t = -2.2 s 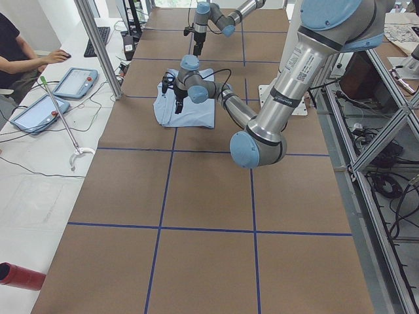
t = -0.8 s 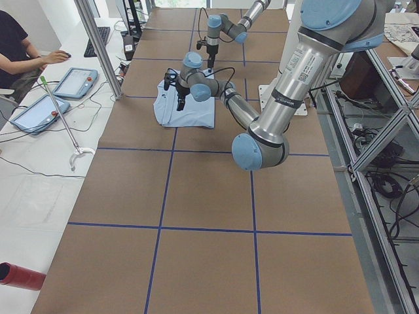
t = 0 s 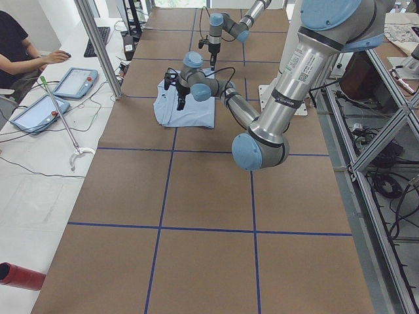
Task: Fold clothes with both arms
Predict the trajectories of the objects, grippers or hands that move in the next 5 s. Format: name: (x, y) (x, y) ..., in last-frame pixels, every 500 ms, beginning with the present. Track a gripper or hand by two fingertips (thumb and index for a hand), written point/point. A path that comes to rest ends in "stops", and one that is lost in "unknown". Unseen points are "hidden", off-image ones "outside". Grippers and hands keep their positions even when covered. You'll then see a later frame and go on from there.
light blue shirt: (186, 100) (201, 95) (216, 90) (220, 89) stops
robot's left gripper: (178, 110)/(179, 97) (179, 109)/(179, 96) (179, 110)/(179, 96) (180, 111)/(180, 97) (189, 111)/(188, 97) (209, 114)/(204, 102) (218, 122)/(212, 112) (219, 125)/(213, 116) (219, 124)/(214, 116) (219, 124)/(215, 116) (219, 124)/(216, 118)
robot's right gripper: (213, 71)/(213, 71) (233, 70)/(233, 70) (257, 73)/(257, 72) (265, 71)/(265, 69) (246, 63)/(246, 60) (230, 56)/(232, 54) stops

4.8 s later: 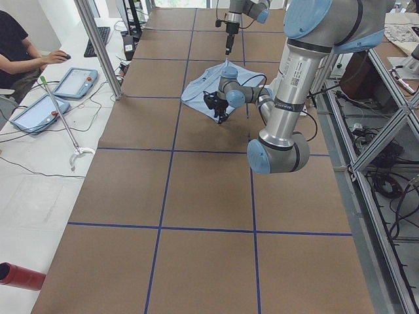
light blue shirt: (221, 90) (221, 90) (217, 92) (212, 95) (205, 97) (198, 99) (190, 101) stops
robot's left gripper: (220, 124)/(216, 117) (218, 122)/(217, 120) (216, 120)/(216, 120) (191, 122)/(191, 122) (161, 117)/(161, 117) (148, 105)/(148, 105) (142, 110)/(143, 103) (146, 115)/(150, 104) (158, 117)/(164, 105) stops
robot's right gripper: (228, 55)/(229, 53) (227, 55)/(229, 53) (226, 55)/(229, 53) (225, 54)/(228, 52) (223, 54)/(226, 52) (221, 55)/(224, 53) (221, 57)/(223, 54) (217, 65)/(219, 59) (216, 80)/(217, 72) (223, 88)/(222, 79) (227, 91)/(225, 82)

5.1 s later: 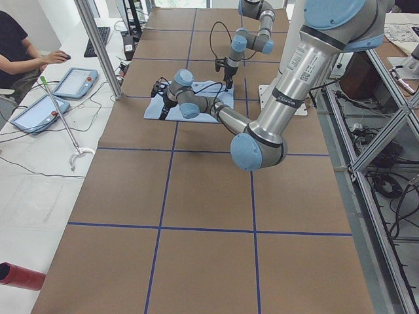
human hand on the right: (63, 55)/(69, 56) (63, 55)/(69, 56) (63, 55)/(69, 56) (64, 55)/(69, 56) (64, 55)/(69, 56) (50, 52)/(54, 55) (46, 53)/(51, 56) stops
robot's right gripper: (227, 91)/(225, 82) (227, 90)/(225, 80) (225, 88)/(223, 78) (225, 80)/(223, 70) (221, 80)/(219, 70) (216, 87)/(214, 77) (221, 89)/(219, 79) (220, 89)/(218, 79) (219, 89)/(218, 79) (219, 89)/(217, 78) (217, 83)/(216, 73)

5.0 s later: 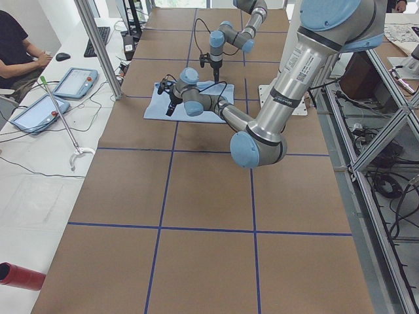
robot's left gripper: (167, 115)/(173, 102) (169, 114)/(174, 102) (169, 115)/(174, 102) (169, 115)/(174, 103) (169, 115)/(174, 103) (169, 115)/(174, 102) (169, 114)/(174, 102) (169, 113)/(174, 101) (169, 113)/(174, 100) (170, 113)/(175, 100) (183, 110)/(184, 96)
robot's right gripper: (217, 84)/(216, 74) (213, 78)/(213, 68) (198, 82)/(199, 72) (193, 88)/(194, 77) (194, 89)/(195, 79) (195, 90)/(196, 79) (195, 89)/(196, 79) (193, 86)/(193, 76) (189, 80)/(189, 70) (184, 77)/(185, 67) (190, 69)/(190, 60)

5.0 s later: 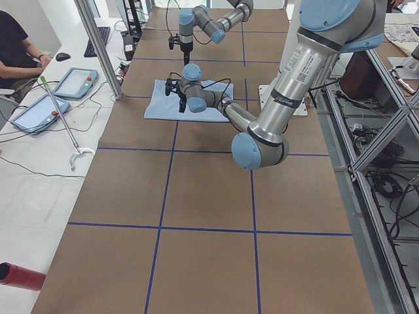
robot's left gripper: (181, 111)/(183, 97) (207, 114)/(203, 100) (228, 120)/(221, 108) (232, 122)/(226, 112) (232, 123)/(227, 114) (232, 122)/(227, 115) (231, 121)/(228, 116) (231, 121)/(228, 116) (232, 121)/(229, 117) (232, 120)/(230, 118) (232, 114)/(232, 114)
robot's right gripper: (188, 70)/(188, 61) (207, 61)/(208, 55) (216, 67)/(218, 60) stops

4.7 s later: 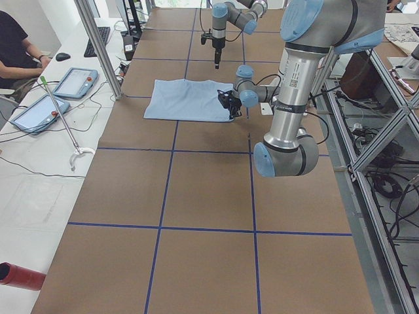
robot's right gripper: (218, 69)/(219, 62) (219, 70)/(221, 63) (227, 80)/(234, 74) (229, 84)/(237, 80) (225, 85)/(234, 80) (225, 86)/(234, 81) (225, 88)/(234, 83) (227, 89)/(236, 83) (228, 89)/(237, 84) (228, 89)/(235, 84) (227, 87)/(230, 85)

